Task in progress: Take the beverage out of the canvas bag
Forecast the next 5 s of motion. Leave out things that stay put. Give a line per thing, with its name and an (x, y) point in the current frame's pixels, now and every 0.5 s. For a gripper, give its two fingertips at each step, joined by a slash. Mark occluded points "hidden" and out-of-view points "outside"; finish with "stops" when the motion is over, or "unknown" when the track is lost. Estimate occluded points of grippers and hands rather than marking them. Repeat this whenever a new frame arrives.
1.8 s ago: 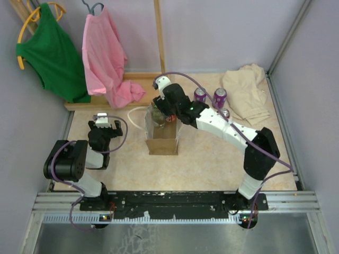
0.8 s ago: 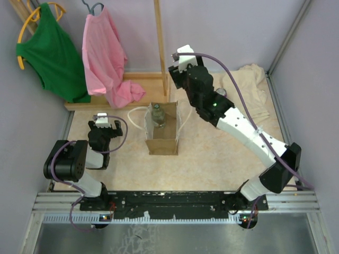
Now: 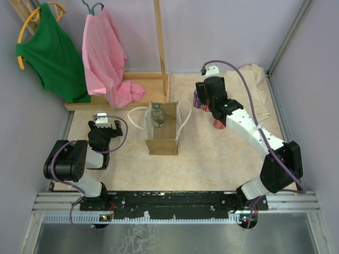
red soda can: (207, 102) (199, 113) (198, 115) (198, 115) (198, 115) hidden (198, 115) stops
robot's right gripper: (203, 95)/(216, 92) (196, 105)/(208, 102) (194, 110)/(205, 107) (190, 111)/(205, 106) (197, 84)/(215, 81) (172, 87)/(182, 84) (155, 105)/(167, 98) (152, 116)/(165, 109) (153, 119)/(165, 112) (152, 118)/(164, 112) (153, 115)/(164, 110)

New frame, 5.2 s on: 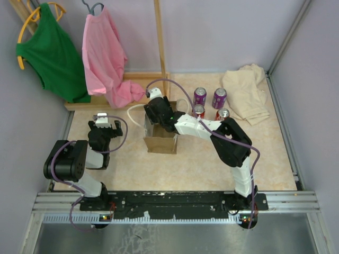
clear glass bottle with green cap: hidden (158, 113) hidden hidden (201, 80) hidden (209, 126) (205, 131) stops
robot's right gripper: (153, 115)/(164, 110) (154, 115)/(164, 110) (154, 107)/(165, 102) (160, 92)/(173, 86) (202, 81)/(218, 79) (212, 111)/(226, 110) (204, 126)/(216, 124) (203, 128)/(215, 127) (201, 128)/(213, 126) (197, 128)/(214, 126) (198, 119)/(217, 117)

